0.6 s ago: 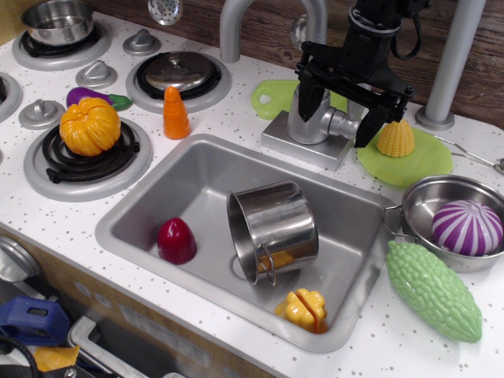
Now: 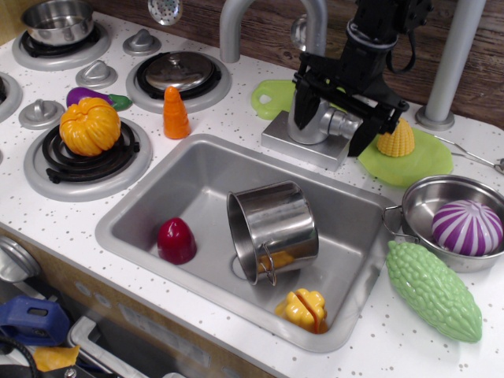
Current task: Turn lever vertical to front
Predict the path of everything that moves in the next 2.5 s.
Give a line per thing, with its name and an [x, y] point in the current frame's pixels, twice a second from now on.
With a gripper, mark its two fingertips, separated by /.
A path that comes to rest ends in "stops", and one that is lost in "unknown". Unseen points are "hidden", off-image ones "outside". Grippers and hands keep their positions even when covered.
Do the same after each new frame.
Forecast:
gray faucet lever: [355, 106] [356, 105] [356, 105] [353, 110] [342, 131] [338, 144]
black robot gripper: [301, 128]/[352, 155] [328, 90]/[380, 116] [342, 87]/[381, 106] [345, 93]/[370, 104] [327, 131]/[352, 142] [350, 177]/[359, 180]

